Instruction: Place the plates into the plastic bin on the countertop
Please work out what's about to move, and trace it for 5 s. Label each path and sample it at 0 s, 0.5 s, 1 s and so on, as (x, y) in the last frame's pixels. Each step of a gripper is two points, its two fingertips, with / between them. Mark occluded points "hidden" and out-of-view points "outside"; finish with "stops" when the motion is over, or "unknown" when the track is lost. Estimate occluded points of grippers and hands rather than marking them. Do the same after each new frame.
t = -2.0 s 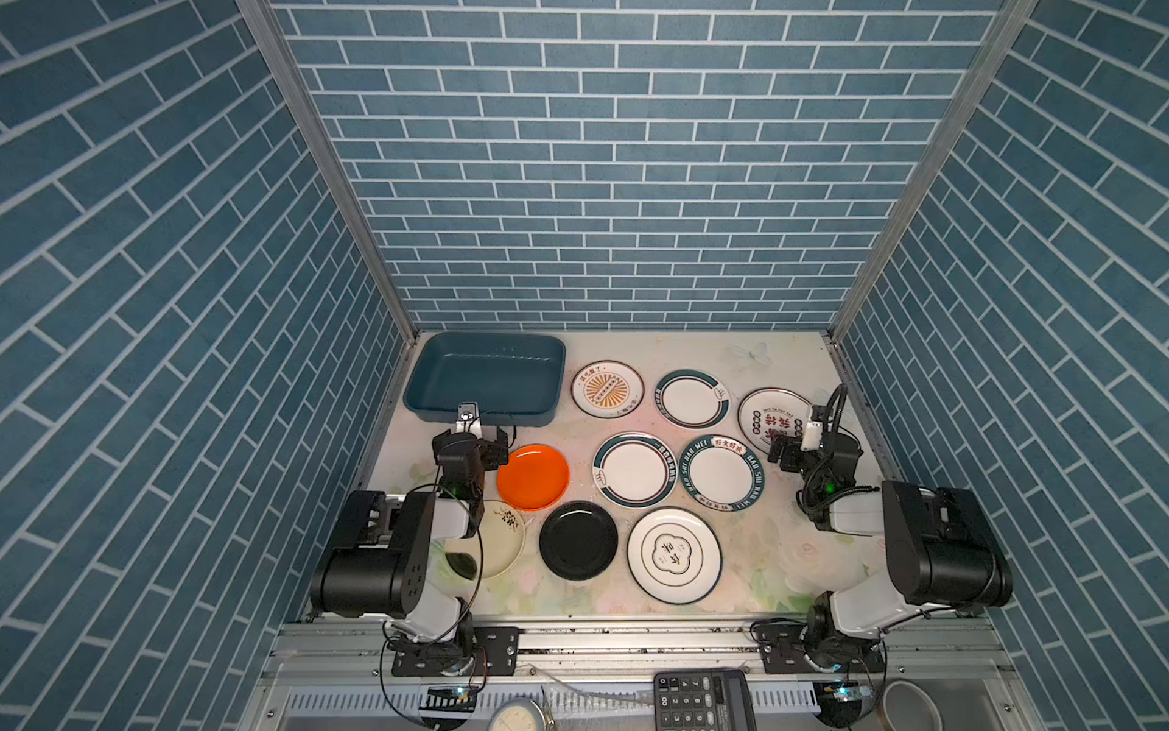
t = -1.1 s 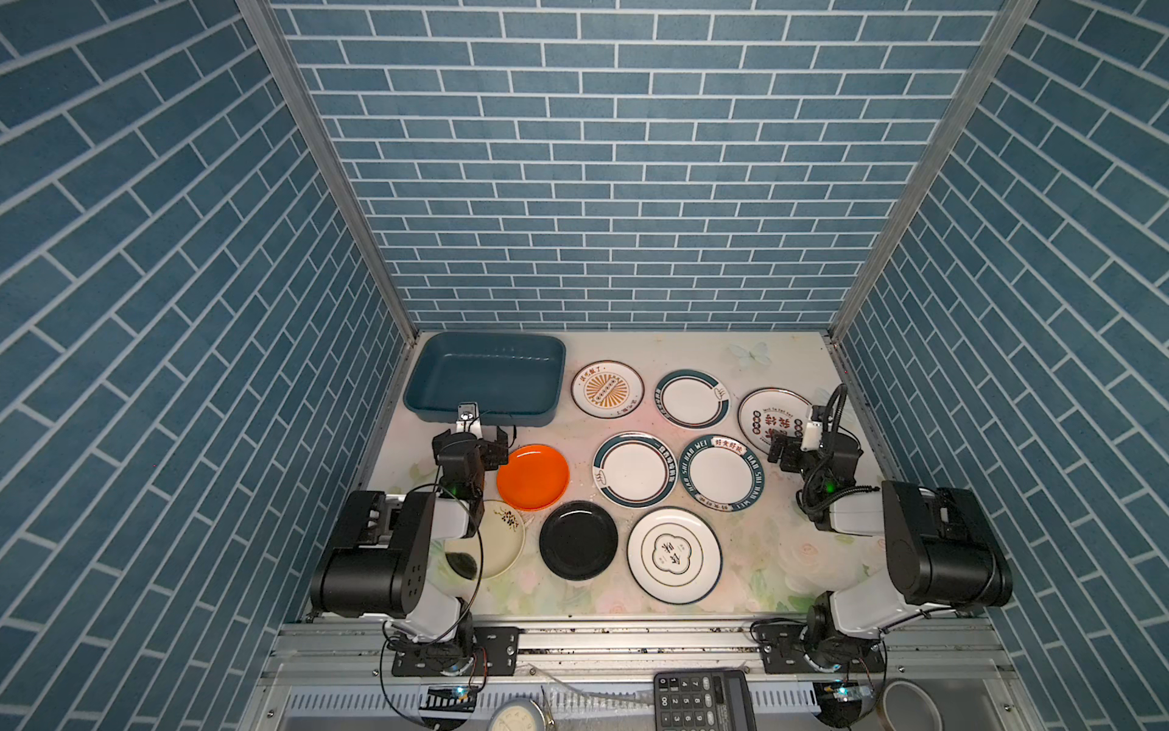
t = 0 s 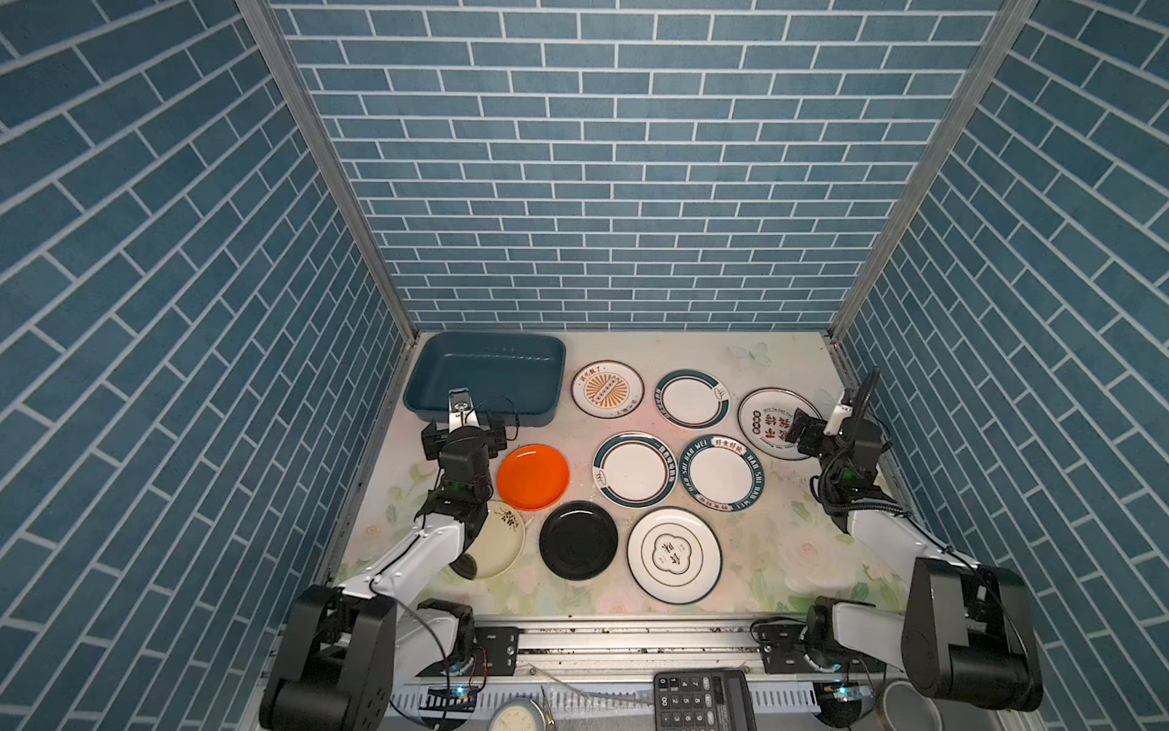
white plate with red characters: (780, 422) (780, 422) (780, 422) (780, 422) (780, 422) (776, 418) (774, 412) (774, 398) (740, 388) (709, 394) (693, 400)
robot's left gripper: (437, 420)/(487, 412) (460, 425)/(514, 419) (498, 427)/(550, 431) (520, 420)/(570, 429) (521, 422)/(570, 431) (524, 426)/(572, 436) (525, 427)/(573, 437) (529, 423)/(577, 432) (560, 414)/(604, 424) (594, 409)/(633, 417) (618, 415)/(644, 414)
robot's right gripper: (798, 411)/(844, 424) (804, 424)/(846, 447) (810, 431)/(844, 458) (801, 434)/(825, 459) (800, 431)/(816, 453) (804, 435)/(808, 443) (808, 430)/(809, 433) (823, 422)/(824, 424) (767, 387)/(769, 388) (752, 393)/(753, 394) (730, 401)/(732, 402)

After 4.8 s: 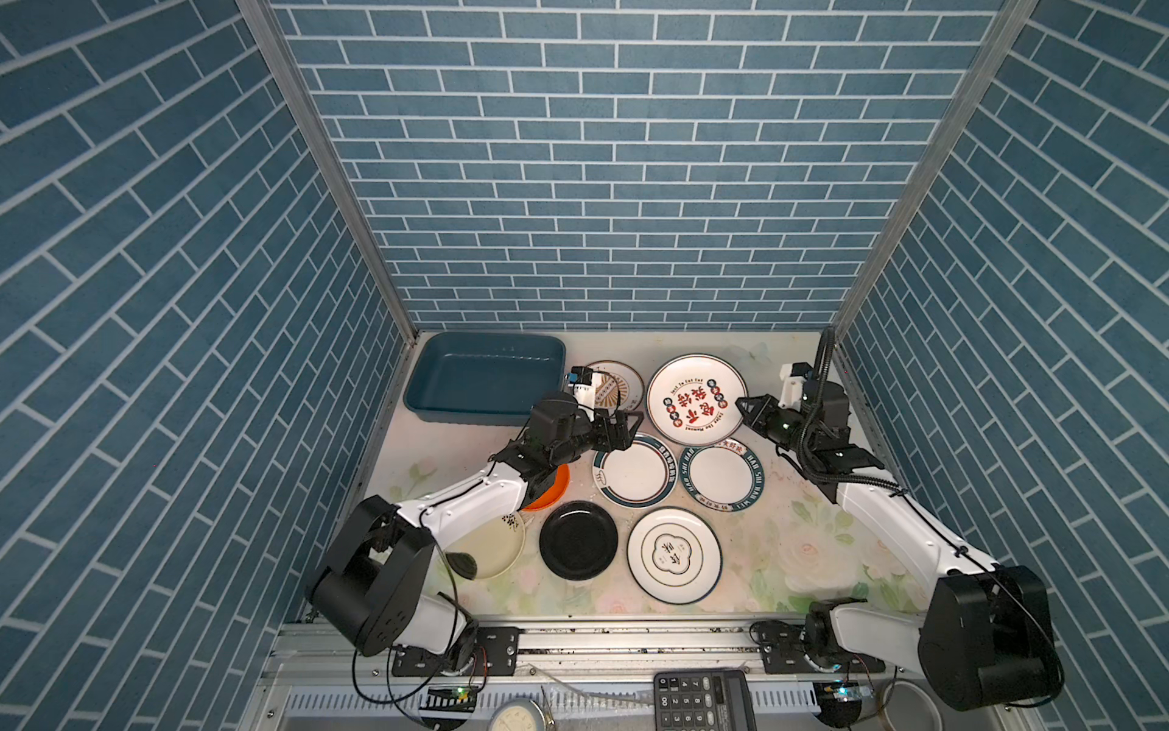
white plate with red characters: (698, 400) (688, 400) (678, 400) (667, 402) (632, 390) (556, 362) (510, 362) (503, 367) (515, 370) (518, 380) (518, 381)
robot's left gripper: (609, 412)/(642, 415) (623, 413)/(640, 410) (628, 409)/(640, 406) (635, 400)/(637, 399) (606, 401)/(608, 400) (511, 357)/(514, 356) (470, 373)/(472, 371) (476, 369)/(478, 368) (479, 375)/(491, 370) (465, 378)/(503, 362) (472, 379)/(515, 364)
robot's right gripper: (738, 401)/(739, 402) (728, 400)/(729, 401) (718, 400)/(719, 401) (705, 403)/(711, 409) (698, 396)/(715, 410) (702, 396)/(721, 409) (704, 405)/(725, 415) (707, 419)/(727, 430) (710, 434)/(733, 448) (718, 442)/(744, 458) (728, 450)/(756, 467)

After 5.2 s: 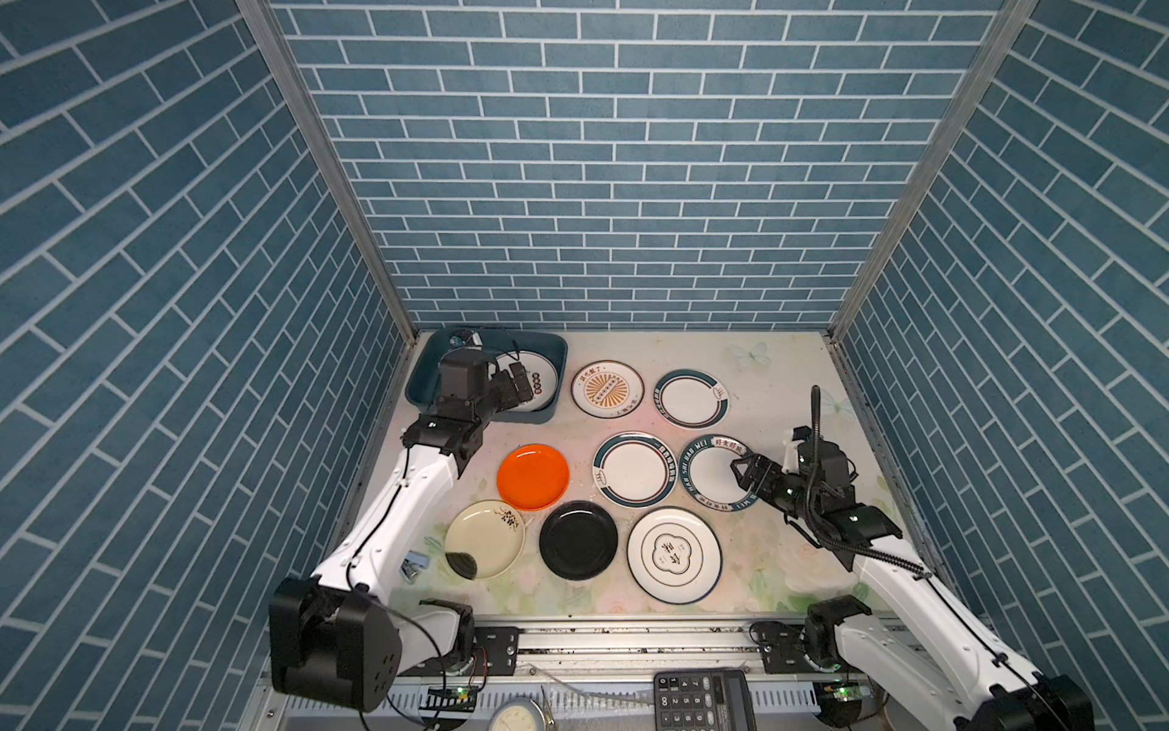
robot's left gripper: (477, 384)/(522, 370) (501, 409)/(546, 399) (535, 425)/(576, 421) (553, 415)/(592, 417) (573, 398)/(609, 399) (575, 395)/(611, 397) (578, 418)/(614, 420) (590, 427)/(626, 434) stops
robot's right gripper: (732, 465)/(760, 481) (729, 474)/(756, 488) (733, 423)/(757, 441) (738, 401)/(759, 418) (731, 403)/(750, 419) (725, 403)/(736, 414) (724, 403)/(731, 412) (719, 401)/(724, 408) stops

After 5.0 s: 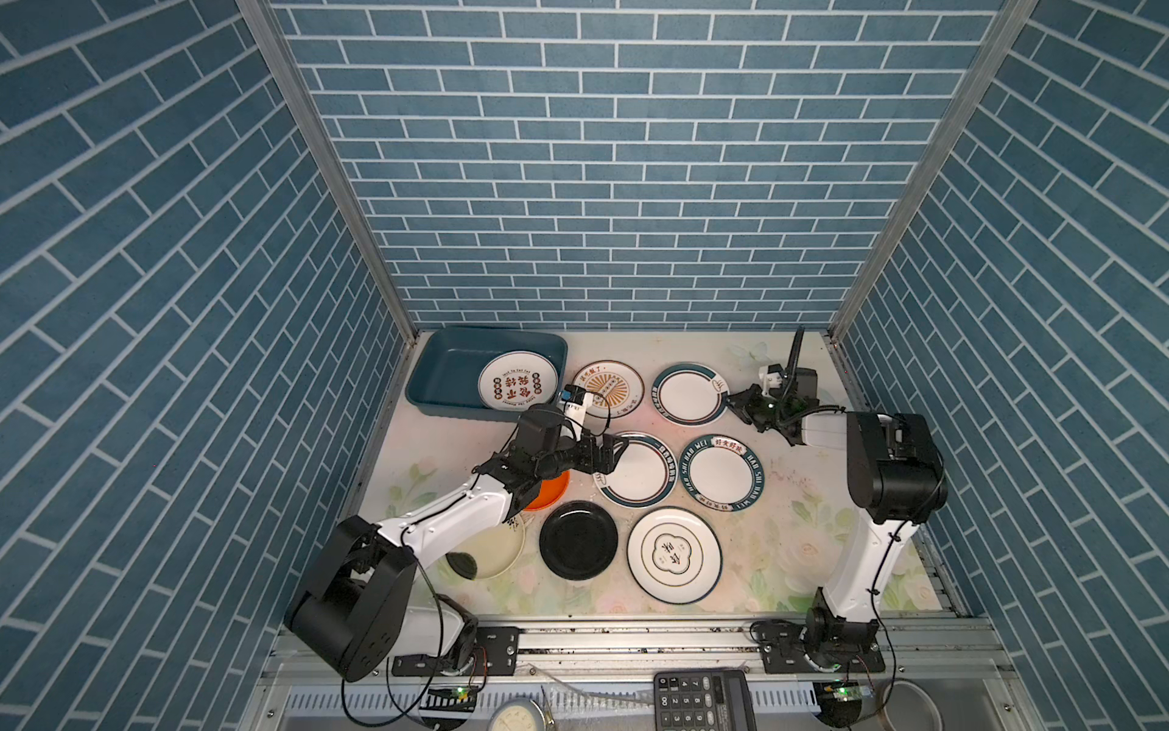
small green-rimmed white plate: (690, 393) (677, 413) (664, 433) (660, 437) (653, 437) (644, 428) (614, 417) (560, 391) (500, 362) (508, 368) (516, 375)
robot's left gripper: (592, 433)/(628, 442) (605, 436)/(637, 444) (604, 438)/(637, 445) (612, 446)/(632, 449) (616, 446)/(628, 447) (621, 430)/(623, 430) (589, 423)/(591, 423) (531, 390)/(533, 389) (482, 373)/(485, 372) (477, 374)/(479, 373) (481, 377)/(498, 365)
robot's right gripper: (723, 399)/(723, 400) (712, 424)/(713, 425) (700, 440)/(701, 440) (701, 436)/(701, 436) (691, 434)/(692, 435) (680, 425)/(689, 428) (675, 403)/(693, 408) (675, 401)/(696, 404) (676, 408)/(698, 410) (680, 425)/(702, 428) (687, 435)/(709, 439)

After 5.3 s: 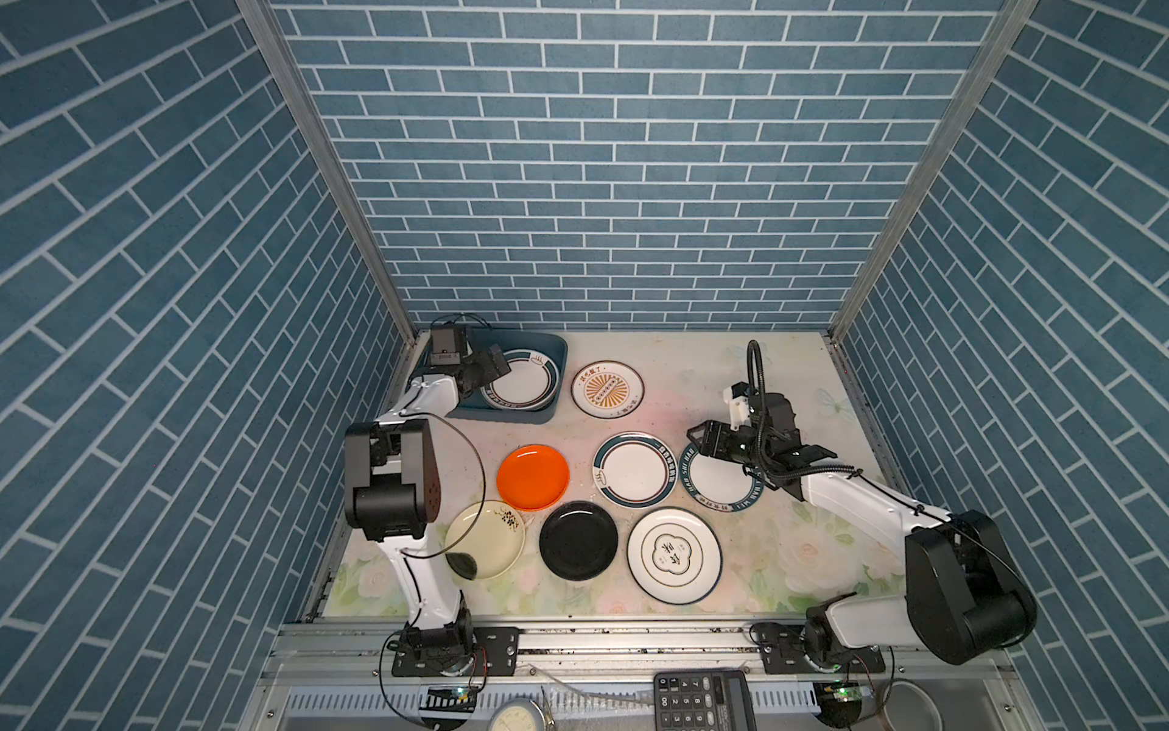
green-rimmed white plate with red ring: (634, 470) (634, 470) (634, 470) (634, 470) (634, 470) (632, 468) (625, 467) (621, 464) (628, 458) (639, 452) (651, 440)
robot's left gripper: (469, 378)/(504, 359) (468, 375)/(509, 358) (493, 391)/(536, 378) (490, 417)/(533, 405) (490, 420)/(533, 409) (493, 422)/(536, 410) (495, 425)/(538, 412) (498, 423)/(539, 411) stops
robot's right gripper: (688, 433)/(710, 439) (683, 449)/(704, 456) (677, 459)/(698, 465) (670, 464)/(690, 472) (657, 476)/(675, 484) (652, 476)/(669, 484) (655, 479)/(663, 483) (655, 471)/(656, 472) (663, 464)/(664, 464) (670, 458)/(671, 458) (684, 440)/(686, 441)

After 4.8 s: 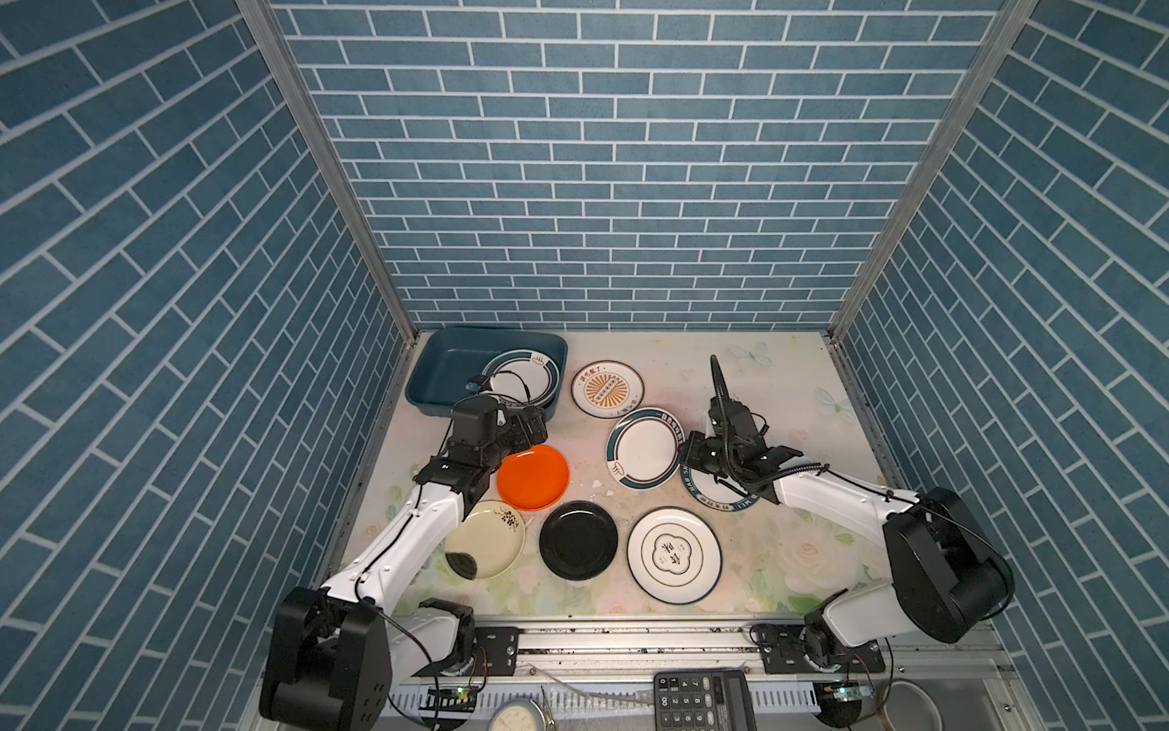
green-rimmed white plate with red ring: (647, 448) (659, 423) (658, 408) (646, 397) (640, 396) (637, 400) (634, 405) (628, 409) (600, 396) (571, 382) (548, 371)
robot's left gripper: (503, 425)/(544, 412) (509, 426)/(548, 413) (528, 417)/(562, 404) (564, 411)/(589, 403) (581, 404)/(599, 398) (591, 404)/(599, 401) (599, 399)/(601, 399) (596, 404)/(598, 403) (577, 389)/(579, 388) (543, 380)/(545, 379) (508, 370)/(510, 369)
robot's right gripper: (679, 448)/(681, 449) (693, 426)/(695, 427) (695, 409)/(696, 410) (683, 396)/(684, 397) (679, 401)/(680, 402) (677, 404)/(677, 405) (671, 410)/(672, 411) (666, 410)/(679, 419) (679, 412)/(696, 419) (690, 416)/(709, 422) (701, 426)/(721, 430)

